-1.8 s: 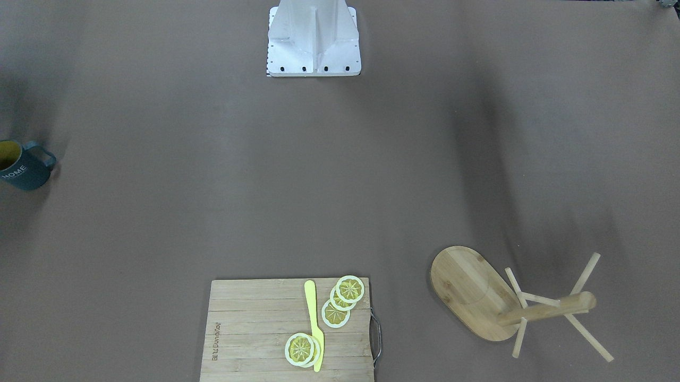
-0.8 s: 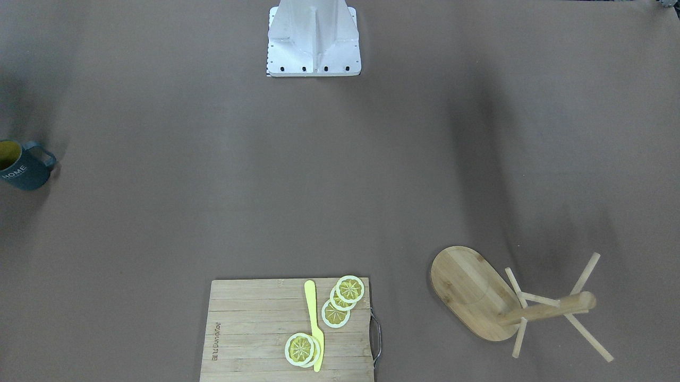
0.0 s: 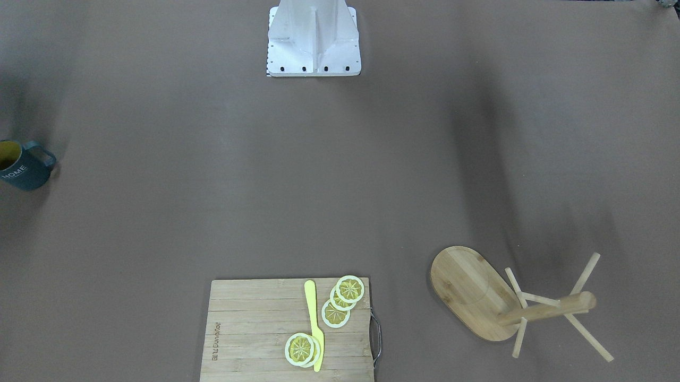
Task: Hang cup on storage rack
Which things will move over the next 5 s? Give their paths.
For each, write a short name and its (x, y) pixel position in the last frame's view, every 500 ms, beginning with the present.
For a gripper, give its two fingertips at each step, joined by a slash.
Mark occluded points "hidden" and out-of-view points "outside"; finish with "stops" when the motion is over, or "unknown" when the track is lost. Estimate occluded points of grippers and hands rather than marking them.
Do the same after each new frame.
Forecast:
dark teal mug: (22, 166) (22, 166) (22, 166) (22, 166) (22, 166) (37, 167) (53, 168) (103, 165) (211, 155) (274, 151) (297, 152)
robot's left gripper: outside outside outside outside outside outside outside outside outside outside/(679, 138) outside/(657, 137)
robot's right gripper: outside outside outside outside (6, 160)/outside (6, 164)/outside (6, 168)/(5, 168) (79, 169)/(78, 170) (200, 162)/(199, 163) (261, 156)/(260, 157) (285, 160)/(284, 161)

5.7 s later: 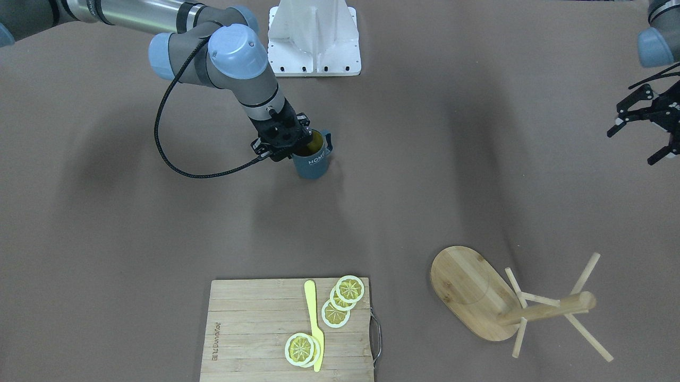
robot's left gripper: (642, 164)/(605, 138) (577, 169)/(544, 135) (462, 176)/(434, 140) (381, 157)/(359, 125) (361, 153)/(341, 124) (347, 153)/(328, 127) (342, 154)/(324, 128) (338, 153)/(322, 131) (336, 153)/(321, 131) (333, 153)/(319, 133) (327, 149)/(323, 143)
robot's right gripper: (296, 157)/(293, 159) (305, 150)/(280, 163) (251, 160)/(212, 178) (175, 175)/(134, 193) (129, 182)/(88, 200) (122, 184)/(80, 202) (120, 184)/(78, 202) (118, 185)/(76, 202) stops

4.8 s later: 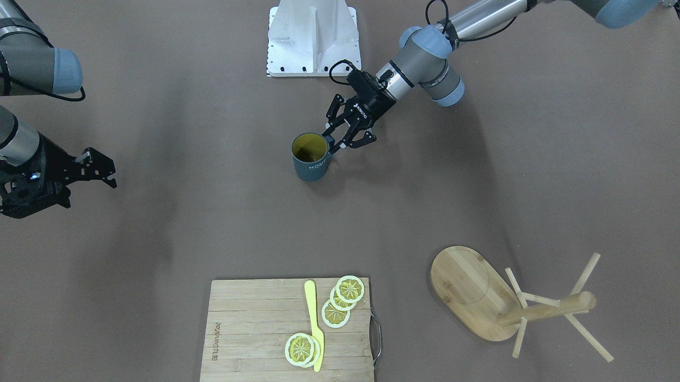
dark teal mug: (311, 156) (307, 149) (320, 156) (344, 172) (367, 188) (390, 204) (411, 221) (433, 237) (452, 253) (469, 269) (486, 286)
robot's left gripper: (330, 151)/(321, 140) (326, 145)/(321, 139) (319, 129)/(314, 122) (331, 139)/(325, 132) (364, 158)/(358, 152) (422, 197)/(418, 194) (443, 220)/(441, 220) (446, 216)/(447, 217) (473, 227)/(479, 228) (499, 242)/(509, 244) (503, 256)/(514, 259)
robot's right gripper: (114, 185)/(72, 203) (114, 186)/(71, 204) (105, 186)/(62, 204) (51, 188)/(4, 201) (5, 185)/outside outside outside outside outside stops

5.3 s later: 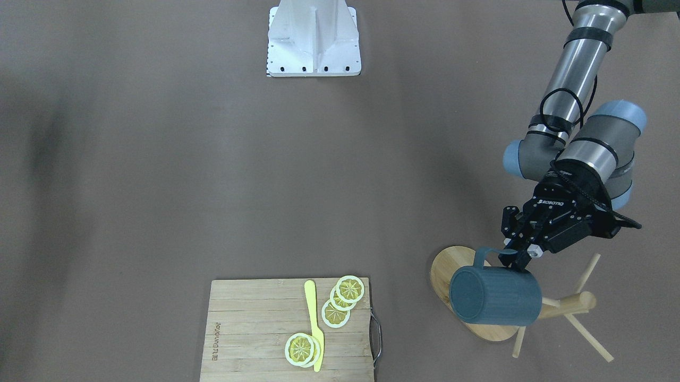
dark teal mug: (495, 294) (501, 294) (507, 295) (513, 293) (519, 291) (521, 294) (521, 299) stops
robot's left gripper: (502, 264)/(513, 267) (509, 268)/(520, 272) (519, 264)/(530, 267) (522, 265)/(533, 269) (526, 265)/(536, 269) (527, 264)/(538, 267) (523, 262)/(542, 268) (520, 246)/(566, 258) (531, 216)/(574, 220) (547, 207)/(574, 195) (579, 210)/(585, 187)

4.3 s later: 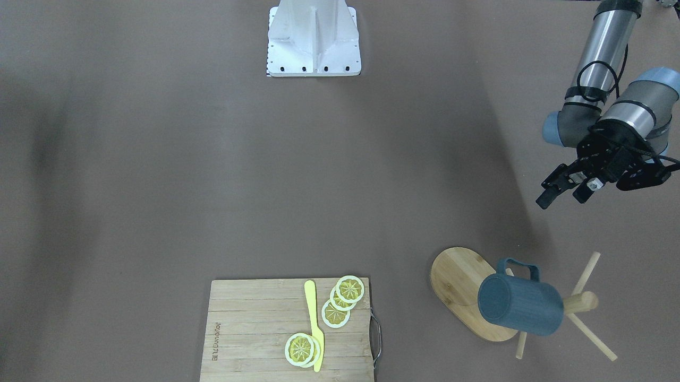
robot's left gripper: (539, 208)/(575, 203) (561, 209)/(575, 190) (610, 210)/(604, 185) outside/(657, 199) outside outside outside outside outside outside/(677, 157) outside/(675, 138)

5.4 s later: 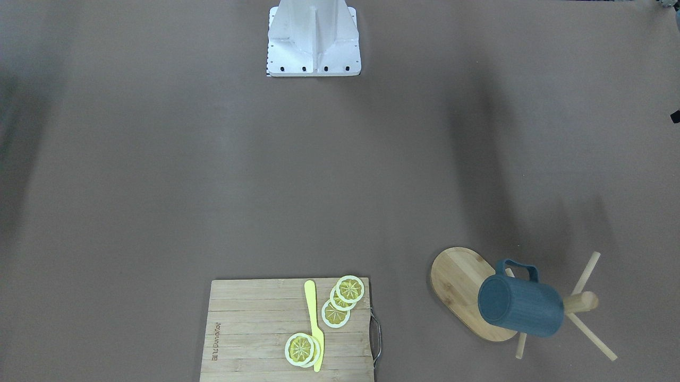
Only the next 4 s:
robot's left gripper: outside/(675, 122) outside/(675, 114) outside/(679, 115) outside outside outside outside outside outside

